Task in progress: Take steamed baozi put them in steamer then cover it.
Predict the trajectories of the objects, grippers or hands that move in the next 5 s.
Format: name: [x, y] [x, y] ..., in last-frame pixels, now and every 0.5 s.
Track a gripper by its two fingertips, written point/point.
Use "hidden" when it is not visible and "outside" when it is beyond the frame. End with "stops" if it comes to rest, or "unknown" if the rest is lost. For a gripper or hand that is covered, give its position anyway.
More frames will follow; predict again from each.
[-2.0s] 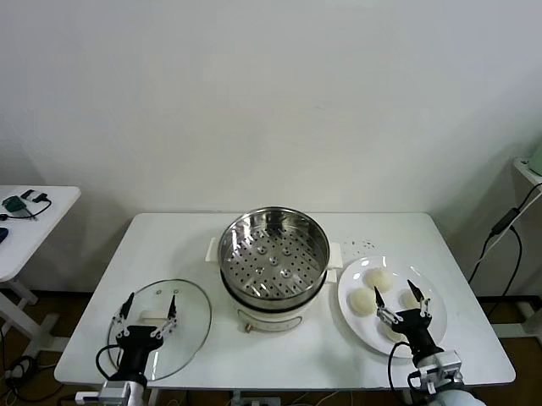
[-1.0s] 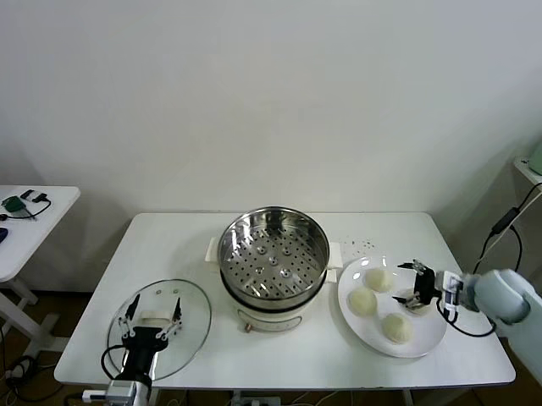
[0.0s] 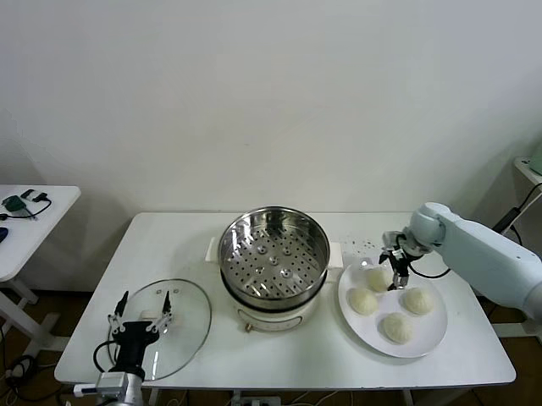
white baozi: [379, 279] [379, 279] [380, 268] [339, 226] [304, 196] [293, 212] [281, 227] [274, 237] stops
robot's left gripper: [126, 289]/[165, 288] [120, 286]/[160, 284] [120, 287]/[159, 286] [123, 291]/[162, 291] [126, 291]/[165, 291] [128, 295]/[167, 296] [129, 297]/[167, 298] [128, 299]/[167, 300] [131, 298]/[169, 300] [130, 300]/[169, 302] [128, 303]/[167, 304]
robot's right gripper: [379, 267]/[387, 294] [378, 267]/[385, 290] [370, 243]/[380, 265] [324, 186]/[347, 204] [273, 206]/[302, 211] [264, 231]/[291, 230] [261, 240]/[291, 238] [271, 224]/[303, 226] [329, 201]/[353, 226] [375, 254]/[385, 284] [372, 280]/[378, 310]

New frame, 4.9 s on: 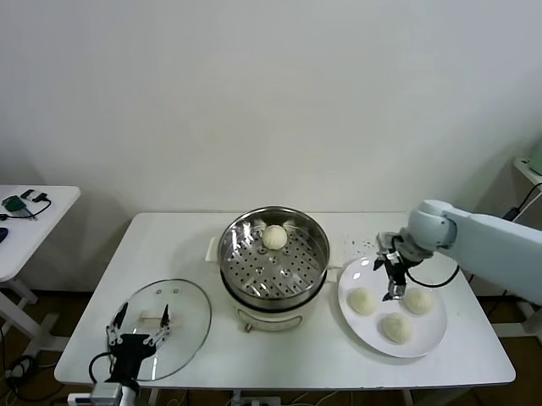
white baozi: [362, 301] [362, 301] [362, 301] [372, 274] [349, 216] [307, 222] [262, 246] [247, 261] stops
robot's left gripper: [129, 302]/[167, 304] [129, 304]/[167, 306] [133, 304]/[171, 306] [134, 303]/[173, 306] [143, 301]/[181, 304] [141, 302]/[179, 306] [137, 304]/[175, 307] [136, 304]/[174, 307] [135, 305]/[174, 308] [138, 304]/[176, 307] [134, 307]/[173, 311]
robot's right gripper: [374, 278]/[381, 307] [365, 288]/[371, 317] [365, 290]/[369, 314] [376, 254]/[380, 277] [341, 193]/[344, 218] [281, 209]/[284, 234] [255, 241]/[258, 266] [248, 248]/[252, 277] [281, 227]/[287, 258] [353, 241]/[361, 274] [393, 292]/[403, 325]

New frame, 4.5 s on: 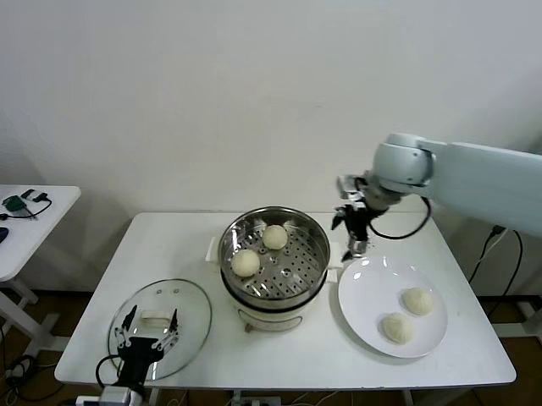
white baozi: [397, 327] [397, 327] [397, 327] [397, 327] [395, 315] [376, 238] [317, 226] [291, 262] [274, 285] stops
robot's left gripper: [138, 304]/[176, 307] [134, 307]/[173, 311] [135, 308]/[174, 311] [135, 309]/[173, 312] [135, 310]/[173, 313] [138, 311]/[177, 314] [137, 312]/[175, 315] [135, 315]/[173, 317] [135, 317]/[173, 319] [134, 317]/[172, 319] [130, 318]/[169, 320]
robot's right gripper: [353, 241]/[361, 274] [393, 292]/[403, 325] [399, 310]/[408, 342] [395, 314]/[403, 342] [391, 293]/[401, 318] [356, 225]/[380, 242] [294, 233]/[324, 237] [266, 278]/[296, 275] [256, 289]/[291, 285] [270, 248]/[304, 252] [338, 219]/[360, 246]

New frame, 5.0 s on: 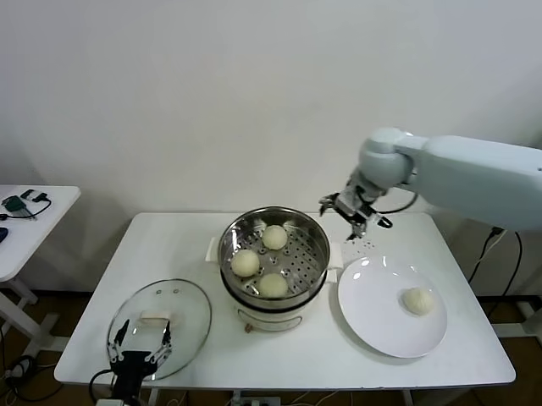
white baozi: [418, 300] [418, 300] [418, 300] [418, 300] [415, 295] [387, 273] [341, 241] [305, 222] [303, 248] [302, 257] [302, 257]
robot's left gripper: [130, 318]/[169, 320] [132, 318]/[171, 320] [130, 320]/[169, 322] [131, 321]/[170, 322] [131, 321]/[169, 323] [137, 316]/[175, 319] [147, 313]/[185, 317] [146, 314]/[184, 318] [146, 311]/[183, 315] stops
robot's right gripper: [338, 219]/[360, 246] [400, 261]/[411, 291] [420, 287]/[429, 316] [418, 288]/[425, 317] [416, 288]/[422, 312] [393, 243]/[396, 266] [335, 195]/[338, 218] [306, 216]/[309, 240] [307, 241]/[310, 264] [304, 243]/[308, 272] [308, 217]/[309, 247]

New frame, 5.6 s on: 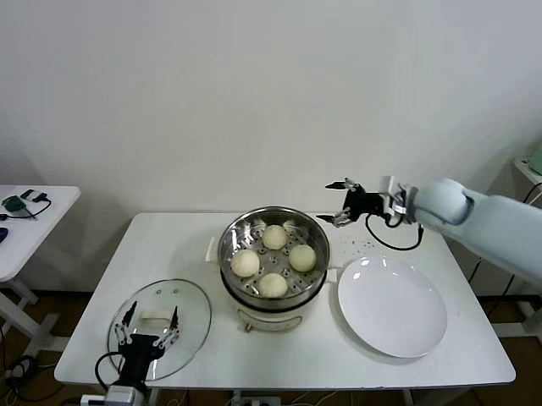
round glass lid: [159, 329] [159, 329] [159, 329] [159, 329] [159, 329] [158, 327] [155, 325] [136, 310] [135, 276] [181, 267] [227, 258]
robot's left gripper: [138, 300]/[177, 305] [130, 287]/[168, 297] [140, 288]/[158, 311] [149, 298]/[153, 321] [157, 292]/[159, 314] [159, 289]/[161, 303] [158, 293]/[159, 295] [138, 279]/[139, 280] [130, 244]/[131, 246] [196, 213]/[197, 215] [250, 210]/[250, 212]
robot's right gripper: [331, 189]/[320, 218] [357, 180]/[332, 200] [398, 212]/[369, 223] [417, 239]/[387, 247] [420, 250]/[390, 258] [417, 253]/[388, 262] [419, 253]/[390, 262] [421, 250]/[392, 259] [416, 248]/[388, 258] [416, 253]/[388, 263] [422, 256]/[393, 265]

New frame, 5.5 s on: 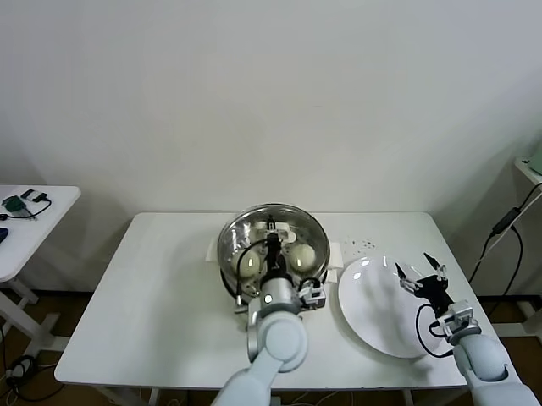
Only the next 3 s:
robot's left gripper: [269, 215]/[270, 218] [274, 218]/[274, 221] [272, 220]/[272, 223] [271, 220]/[271, 222] [270, 222]/[270, 224] [265, 217]/[268, 232] [243, 222]/[253, 249]

